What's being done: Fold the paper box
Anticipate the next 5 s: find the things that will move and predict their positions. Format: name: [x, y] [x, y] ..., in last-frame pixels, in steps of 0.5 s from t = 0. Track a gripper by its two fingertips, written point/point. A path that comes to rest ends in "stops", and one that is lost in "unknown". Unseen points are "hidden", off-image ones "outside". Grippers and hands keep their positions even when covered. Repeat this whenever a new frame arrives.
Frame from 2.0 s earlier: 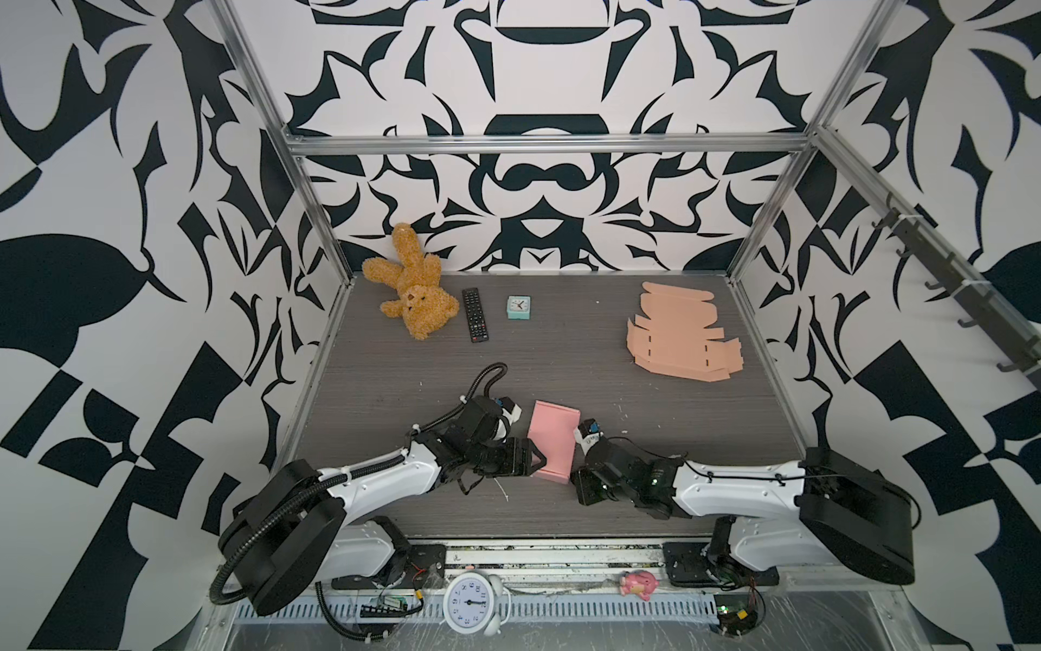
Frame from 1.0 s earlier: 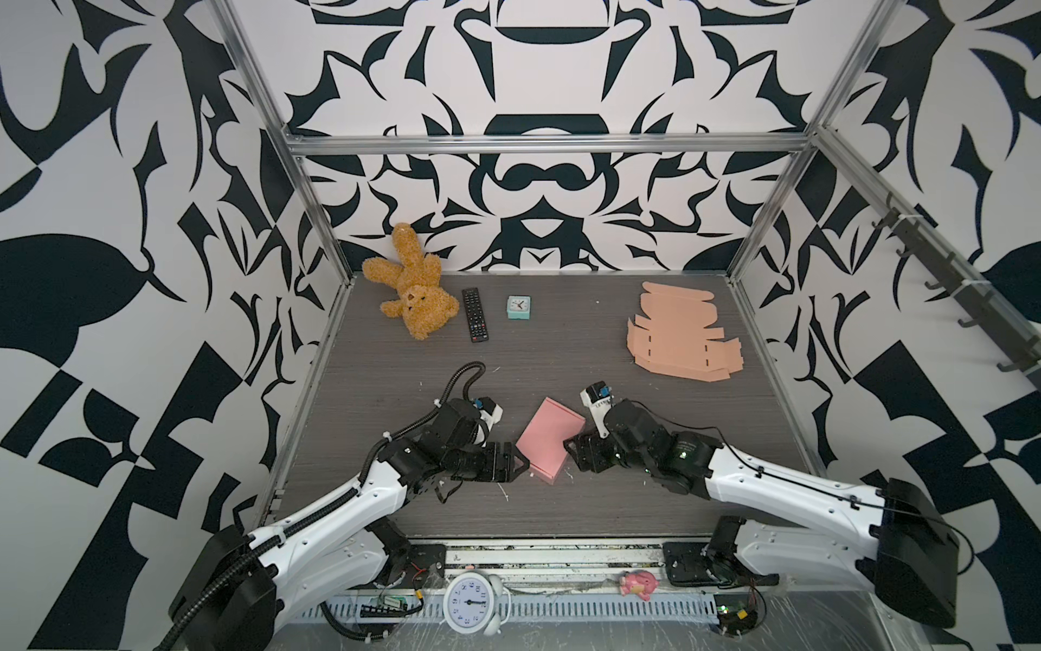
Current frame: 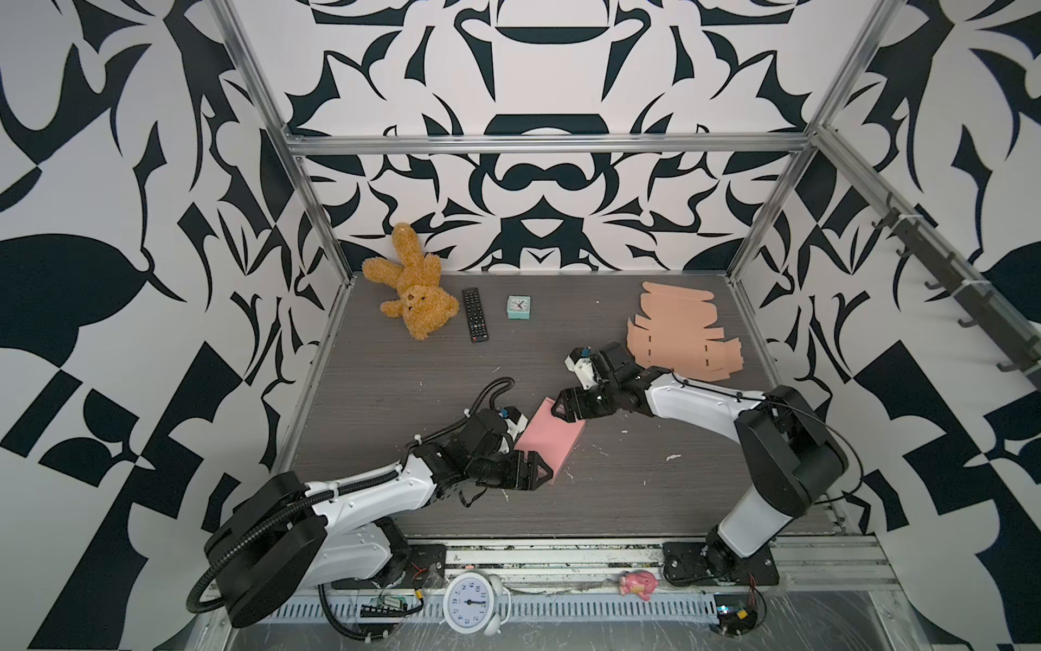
pink folded box: [550, 438] [550, 438] [550, 438] [550, 433] [543, 407] [537, 381] [532, 353] [532, 347] stops
robot's left gripper: [524, 474]/[552, 475] [524, 470]/[551, 470] [520, 466]/[546, 464] [517, 450]/[542, 447] [511, 418]/[534, 412] [507, 387]/[529, 380] [505, 356]/[525, 348] [505, 344]/[526, 335] [504, 342]/[528, 330] [498, 347]/[523, 334] [488, 355]/[514, 341]
robot's right gripper: [552, 412]/[577, 408] [552, 416]/[574, 414] [556, 424]/[576, 422] [559, 426]/[580, 425] [551, 411]/[573, 410] [545, 385]/[566, 387] [540, 358]/[560, 361] [538, 347]/[559, 352] [533, 342]/[560, 349] [537, 343]/[564, 350] [547, 338]/[577, 342]

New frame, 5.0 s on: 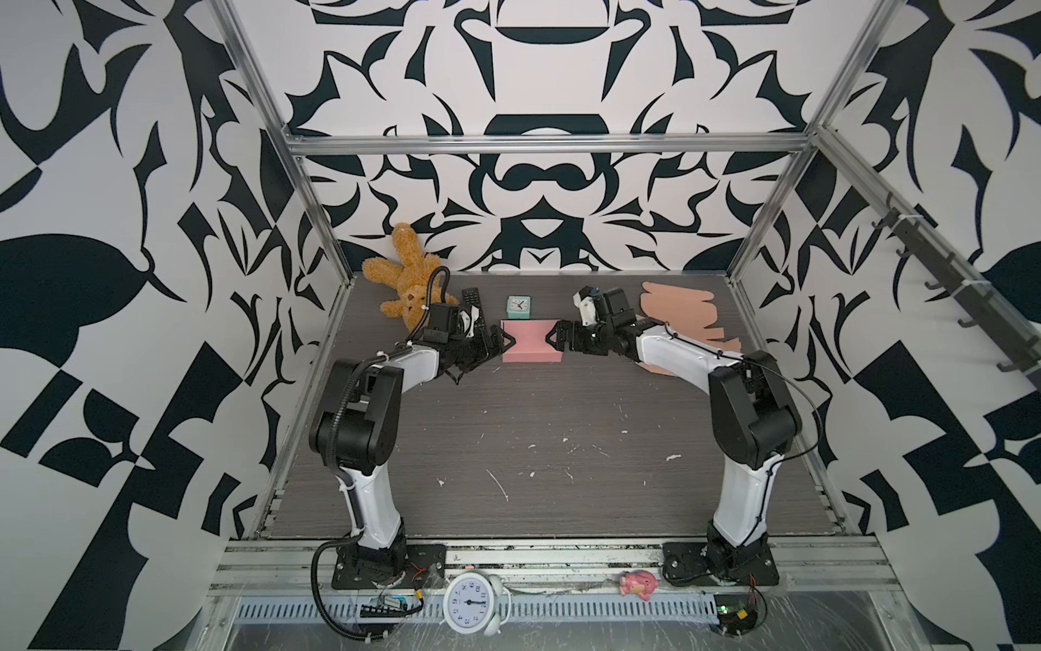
salmon cardboard box blank: [680, 335] [680, 335] [680, 335] [680, 335] [680, 335] [679, 330] [669, 336] [652, 350] [613, 361] [580, 378] [552, 396]
robot's left gripper: [488, 355]/[514, 341] [492, 377]/[517, 364] [501, 394]/[529, 386] [510, 401]/[537, 394] [510, 411]/[538, 403] [513, 411]/[540, 404] [511, 415]/[537, 408] [507, 413]/[533, 407] [488, 401]/[513, 392] [470, 392]/[492, 379] [452, 364]/[475, 349]
robot's right gripper: [547, 339]/[577, 342] [583, 348]/[619, 342] [611, 348]/[643, 338] [623, 349]/[641, 343] [627, 345]/[637, 342] [636, 342]/[638, 342] [646, 343]/[647, 343] [629, 361]/[629, 361] [616, 382]/[617, 382] [607, 407]/[607, 406] [583, 434]/[584, 433]

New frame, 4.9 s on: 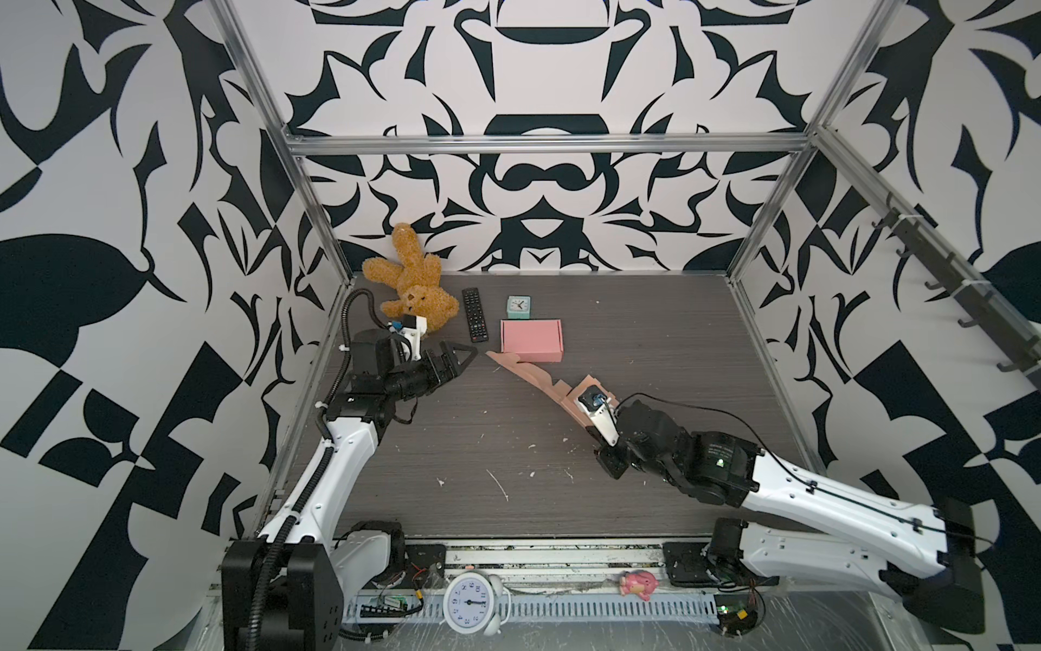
salmon cardboard box blank: [553, 394] [549, 404] [546, 415] [547, 419] [550, 422] [551, 423] [551, 423] [550, 423] stops
robot's left gripper: [454, 366]/[476, 351] [449, 363]/[474, 351] [452, 382]/[475, 371] [460, 393]/[482, 383] [491, 405]/[515, 401] [508, 409]/[532, 412] [521, 416]/[544, 421] [536, 439]/[555, 443] [537, 446]/[553, 448] [544, 451]/[559, 455] [550, 456]/[564, 459]
robot's right gripper: [588, 428]/[589, 427] [567, 459]/[568, 458] [562, 474]/[569, 457] [562, 450]/[588, 433] [598, 437]/[625, 436] [602, 436]/[625, 441] [601, 435]/[620, 442] [599, 433]/[615, 439] [592, 426]/[605, 431] stops

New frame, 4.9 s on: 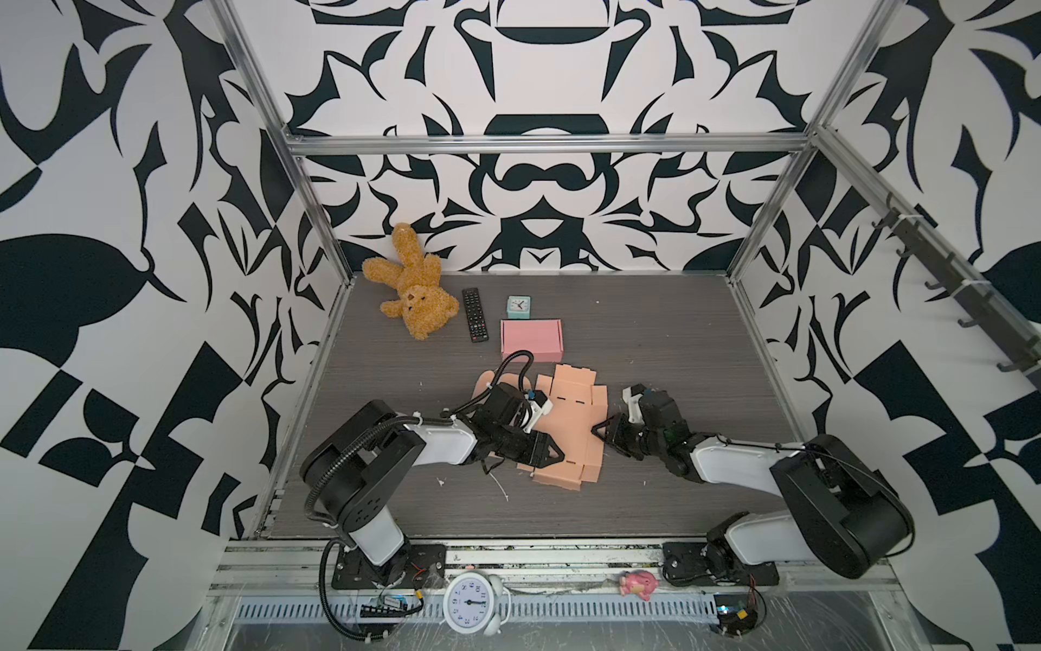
salmon cardboard box blank: [543, 426] [544, 432] [545, 438] [547, 441] [547, 441] [547, 441] [547, 441] [549, 443] [554, 446] stops
robot's left gripper: [549, 455]/[563, 458] [552, 458]/[566, 462] [546, 455]/[561, 460] [535, 446]/[550, 449] [533, 445]/[548, 447] [531, 446]/[545, 448] [530, 450]/[544, 451] [528, 447]/[542, 448] [523, 427]/[538, 428] [530, 401]/[535, 401] [532, 400]/[535, 400]
robot's right gripper: [593, 430]/[599, 434] [598, 434]/[599, 434] [604, 439]/[604, 439] [602, 435]/[602, 435] [599, 435]/[607, 437] [599, 438]/[607, 441] [599, 439]/[602, 440] [602, 440]/[602, 440] [614, 423]/[614, 423] stops

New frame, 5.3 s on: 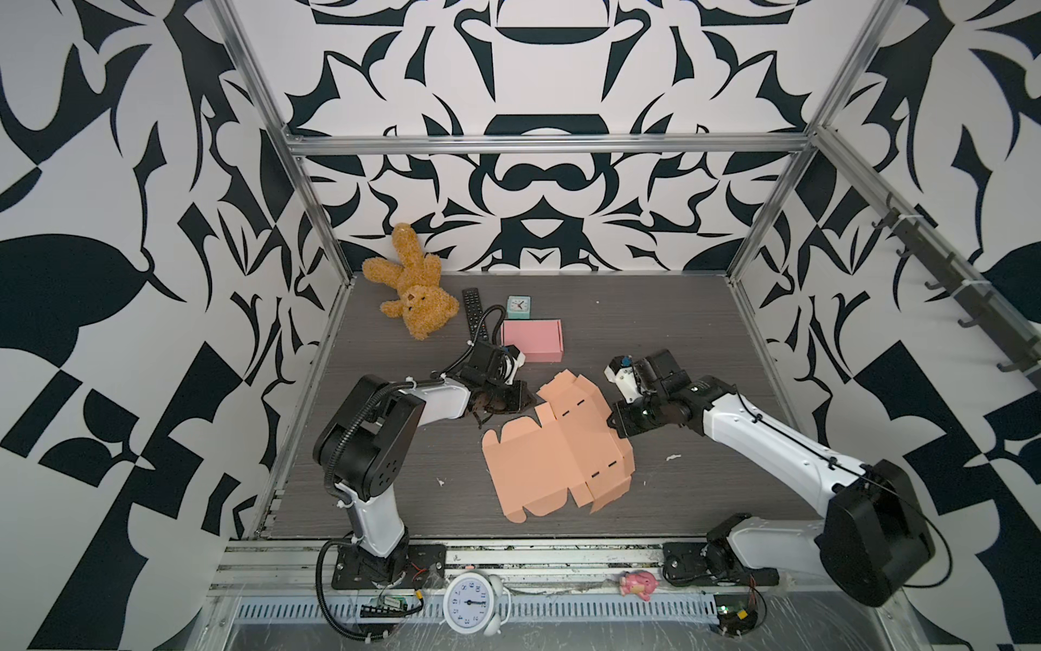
robot's left gripper: [533, 403]/[537, 403] [538, 406]/[539, 406] [529, 403]/[536, 402] [530, 405]/[534, 404] [540, 407]/[543, 407] [551, 423]/[554, 423] [545, 410]/[547, 410] [552, 383]/[554, 383] [556, 383]/[559, 383] [558, 390]/[560, 390] [559, 403]/[562, 404]

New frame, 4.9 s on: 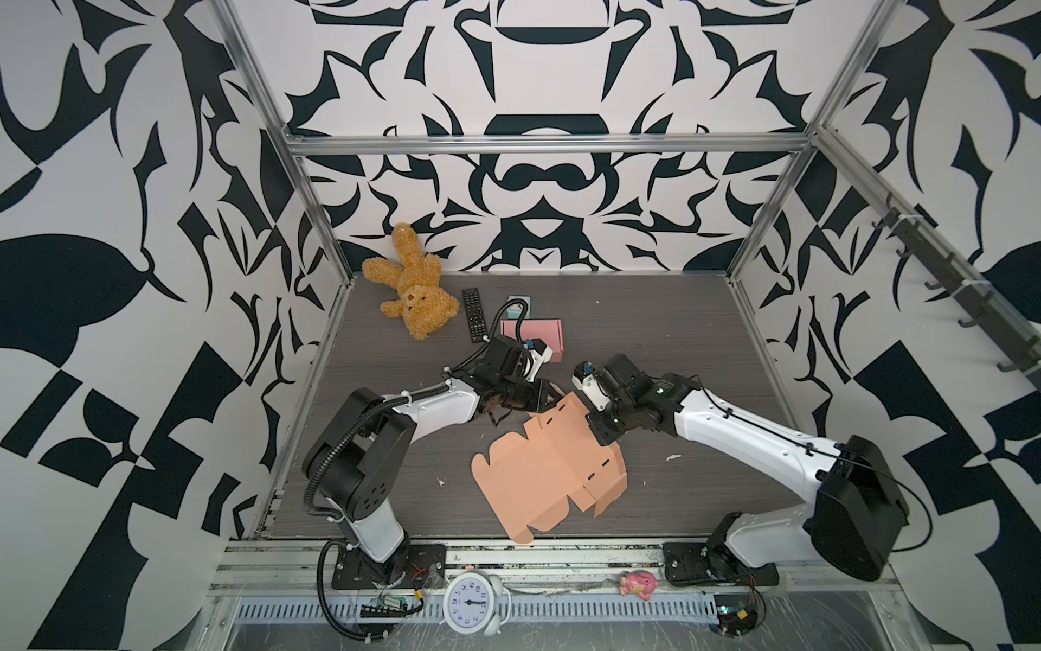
robot's left gripper: [560, 401]/[563, 401] [545, 402]/[548, 402] [517, 386]/[520, 385] [508, 388]/[512, 387] [518, 391]/[522, 389] [521, 399]/[525, 398] [518, 402]/[523, 400] [512, 414]/[517, 412] [510, 408]/[515, 407] stops
robot's right gripper: [592, 425]/[593, 424] [589, 424]/[590, 423] [585, 417]/[586, 416] [576, 411]/[576, 410] [564, 404]/[565, 403] [563, 401]/[563, 401] [571, 400]/[571, 399] stops

